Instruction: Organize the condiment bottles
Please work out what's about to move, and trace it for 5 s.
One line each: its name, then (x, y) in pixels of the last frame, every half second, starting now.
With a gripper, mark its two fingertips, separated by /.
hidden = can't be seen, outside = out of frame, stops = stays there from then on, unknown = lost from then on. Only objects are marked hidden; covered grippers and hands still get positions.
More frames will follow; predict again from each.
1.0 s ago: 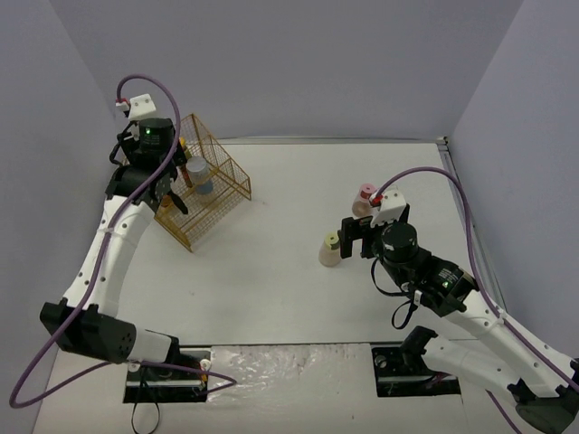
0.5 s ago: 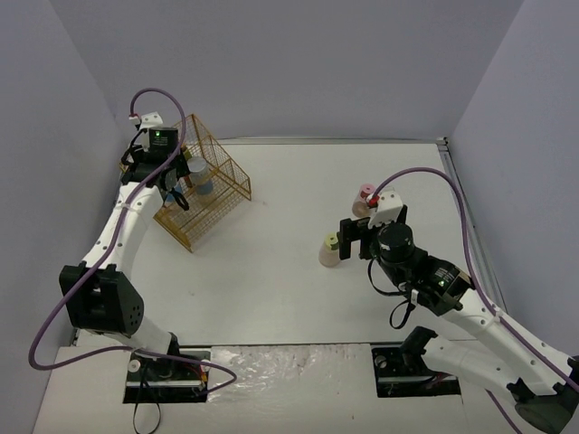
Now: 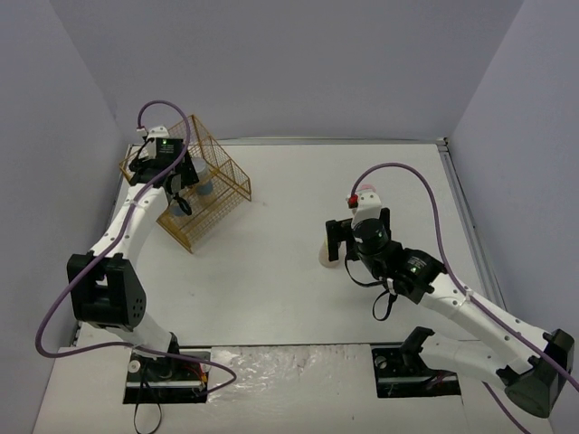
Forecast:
yellow-capped spice jar: (330, 250) (330, 250) (330, 249) (313, 236) (253, 190) (226, 183) (223, 194) stops
robot's left gripper: (160, 186)/(185, 177) (154, 180)/(188, 170) (166, 222)/(199, 218) (170, 224)/(202, 221) (155, 224)/(189, 219) (149, 225)/(184, 219) (150, 225)/(184, 219) stops
robot's right gripper: (331, 239)/(364, 231) (322, 247)/(349, 240) (324, 242)/(341, 237) (314, 238)/(326, 234) (245, 183)/(256, 175) (215, 177)/(224, 167) (210, 184)/(219, 175) (210, 188)/(225, 173) (275, 168)/(302, 156) (364, 169)/(395, 172) (360, 189)/(375, 191)

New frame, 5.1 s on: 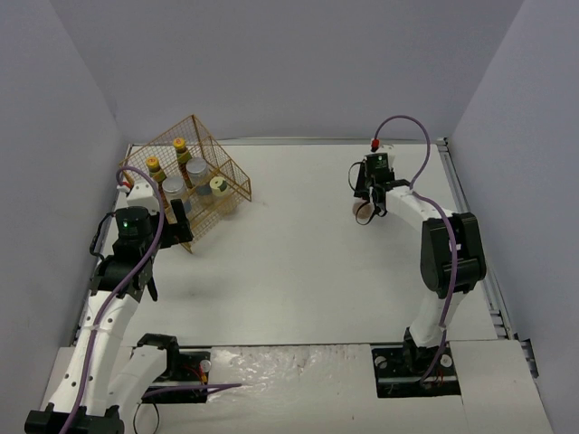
pink-capped spice jar: (364, 201) (309, 226) (265, 258) (265, 258) (265, 258) (265, 258) hidden hidden hidden (198, 213) (199, 215)
robot's left gripper: (154, 226)/(188, 220) (155, 225)/(189, 220) (173, 227)/(205, 225) (212, 233)/(242, 235) (249, 245)/(280, 248) (258, 252)/(275, 253) (242, 224)/(256, 224) (184, 190)/(198, 185) (189, 195)/(202, 191) (190, 209)/(212, 203) (174, 200)/(207, 190)
robot's right gripper: (359, 190)/(371, 192) (282, 226)/(293, 222) (251, 254)/(267, 242) (279, 224)/(309, 209) (373, 199)/(407, 204) (371, 209)/(405, 213) (370, 209)/(404, 213) (369, 209)/(403, 213) (369, 210)/(403, 214) (368, 211)/(402, 214) (371, 206)/(405, 209)

